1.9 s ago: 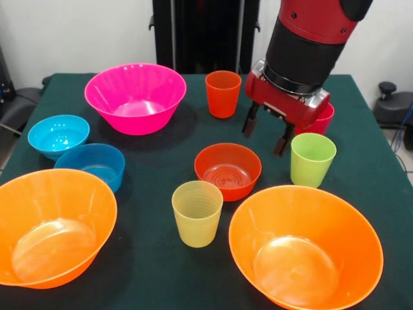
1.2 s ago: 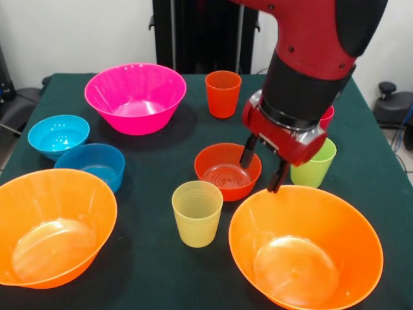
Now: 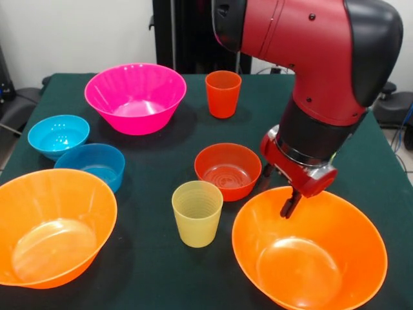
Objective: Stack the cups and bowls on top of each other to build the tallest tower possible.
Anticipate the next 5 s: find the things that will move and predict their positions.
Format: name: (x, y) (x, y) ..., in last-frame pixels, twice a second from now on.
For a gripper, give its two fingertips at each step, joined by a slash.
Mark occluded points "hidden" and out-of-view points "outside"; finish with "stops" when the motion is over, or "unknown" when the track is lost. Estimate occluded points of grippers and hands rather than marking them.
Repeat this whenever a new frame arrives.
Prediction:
large orange bowl: (310, 251) (324, 260) (327, 260) (335, 262) (343, 261) (353, 251) (356, 228) (356, 213) (355, 207) stops
light green cup: (312, 161) (312, 161) (312, 161) (312, 161) (312, 161) (312, 161) (311, 158) (306, 154) (296, 149) (277, 143) (277, 143)
gripper: (280, 214)/(262, 195) (282, 203)/(282, 203) (283, 204)/(283, 204) (296, 206)/(296, 206) (310, 203)/(310, 203) (320, 195)/(320, 195) (326, 173)/(326, 173) (327, 158)/(327, 158) (334, 167)/(319, 152) (335, 172)/(320, 156) (318, 166)/(302, 151)

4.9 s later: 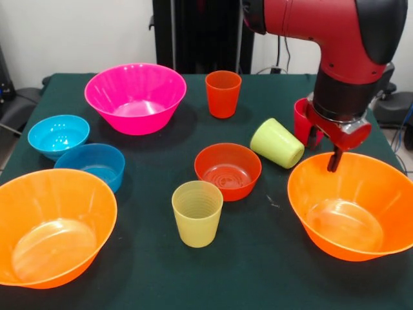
small red bowl: (228, 172) (228, 172) (228, 172) (228, 172) (228, 172) (226, 171) (218, 166) (214, 166) (213, 169) stops
gripper: (326, 169)/(311, 154) (269, 148)/(254, 132) (216, 139)/(203, 124) (218, 161)/(204, 146) (229, 168)/(214, 154) (225, 171)/(210, 157) (223, 172)/(209, 159) (220, 175)/(205, 163) (220, 175)/(205, 163) (226, 172)/(209, 160) (227, 158)/(209, 146)

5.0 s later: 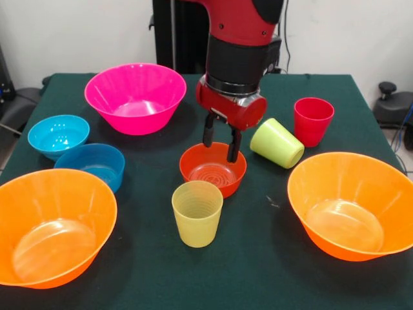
translucent yellow cup: (197, 214) (197, 214) (197, 214) (197, 214) (197, 214) (197, 214) (196, 213) (189, 207) (193, 199) (194, 173) (193, 156)
gripper: (227, 158)/(209, 146) (221, 168)/(202, 155) (215, 192)/(195, 176) (214, 213)/(193, 195) (217, 228)/(197, 211) (220, 233)/(202, 216) (214, 233)/(198, 218) (203, 226)/(203, 226) (206, 219)/(206, 219) (208, 190)/(208, 190) (207, 174)/(207, 174)

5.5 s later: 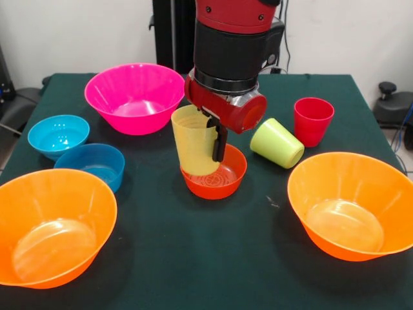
translucent yellow cup: (197, 139) (204, 133) (212, 138) (223, 146) (219, 149) (209, 146) (205, 146) (206, 148) (207, 151) (208, 155) (207, 159)
gripper: (212, 158)/(212, 158) (217, 150)/(217, 150) (225, 155)/(225, 155) (239, 162)/(239, 162) (233, 166)/(233, 166) (219, 163)/(219, 163) (216, 162)/(216, 162) (217, 166)/(217, 166) (218, 169)/(218, 169) (219, 171)/(219, 171) (219, 177)/(219, 177)

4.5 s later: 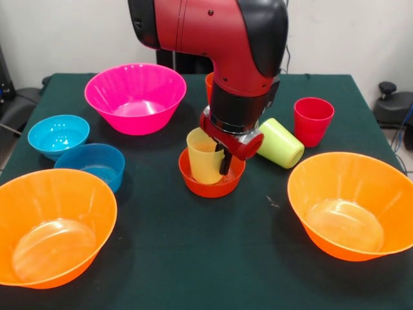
small red bowl: (212, 169) (212, 169) (213, 170) (219, 176) stops
translucent yellow cup: (208, 155) (207, 160) (207, 162) (213, 171) stops
gripper: (219, 172)/(219, 172) (219, 177)/(219, 177) (219, 181)/(219, 181) (230, 188)/(213, 175) (231, 189)/(214, 175) (232, 184)/(215, 170) (235, 160)/(216, 147) (233, 144)/(213, 131) (260, 125)/(241, 114) (276, 122)/(260, 114) (282, 138)/(268, 132)

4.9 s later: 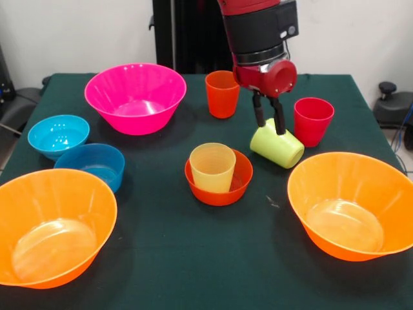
gripper: (279, 135)/(265, 129) (307, 135)/(291, 131) (318, 129)/(300, 125) (299, 120)/(282, 118) (268, 118)/(254, 116) (268, 121)/(254, 118) (279, 125)/(266, 123) (265, 125)/(254, 123) (259, 121)/(248, 118) (270, 121)/(258, 118) (277, 124)/(265, 122)

